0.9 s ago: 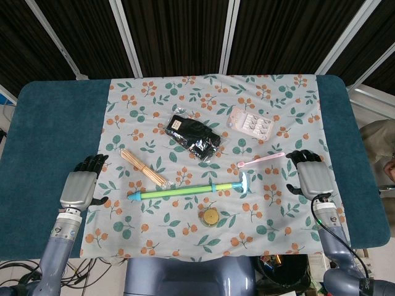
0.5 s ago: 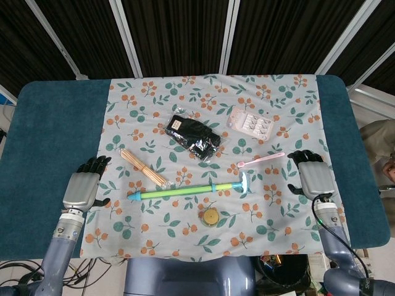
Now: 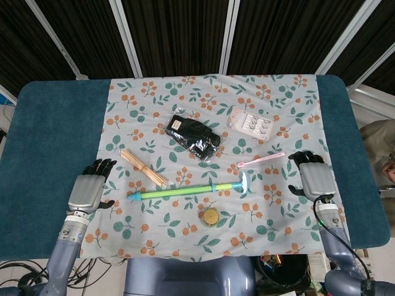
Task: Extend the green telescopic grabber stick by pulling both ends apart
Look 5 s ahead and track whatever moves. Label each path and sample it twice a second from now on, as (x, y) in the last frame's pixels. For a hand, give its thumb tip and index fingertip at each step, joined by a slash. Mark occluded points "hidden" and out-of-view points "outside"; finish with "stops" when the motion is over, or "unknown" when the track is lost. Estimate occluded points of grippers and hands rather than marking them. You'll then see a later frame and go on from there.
left hand: (114, 202)/(117, 162) (118, 203)/(121, 175) (132, 203)/(134, 183) (141, 203)/(142, 189) (141, 201)/(142, 190) (136, 196)/(139, 186) stops
right hand: (289, 186)/(288, 157) (288, 184)/(288, 157) (289, 183)/(289, 156) (290, 182)/(291, 156) (291, 182)/(292, 157) (285, 183)/(286, 162) (259, 189)/(260, 169) (241, 191)/(242, 175) (234, 193)/(235, 178) (231, 195)/(233, 181) (229, 193)/(231, 182)

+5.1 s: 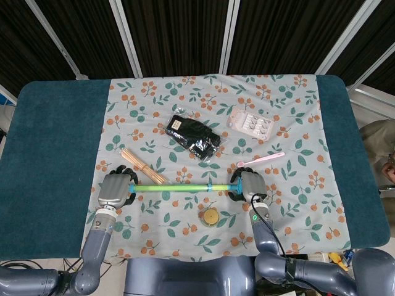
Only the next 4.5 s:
green and blue telescopic stick: (181, 187) (182, 187) (182, 187) (184, 187) (186, 186) (189, 184) (190, 182) (193, 180) (195, 179) (201, 176)
left hand: (135, 194)/(136, 184) (135, 194)/(137, 184) (135, 194)/(137, 184) (136, 194)/(138, 184) (133, 194)/(134, 184) (122, 194)/(123, 183) (112, 192)/(114, 182) (108, 191)/(109, 181) (107, 191)/(108, 180) (106, 198)/(109, 167)
right hand: (229, 192)/(231, 182) (229, 191)/(231, 183) (230, 191)/(231, 183) (233, 190)/(235, 183) (240, 188)/(242, 181) (252, 184)/(254, 178) (264, 181)/(267, 174) (274, 179)/(276, 172) (280, 179)/(282, 172) (283, 182)/(293, 154)

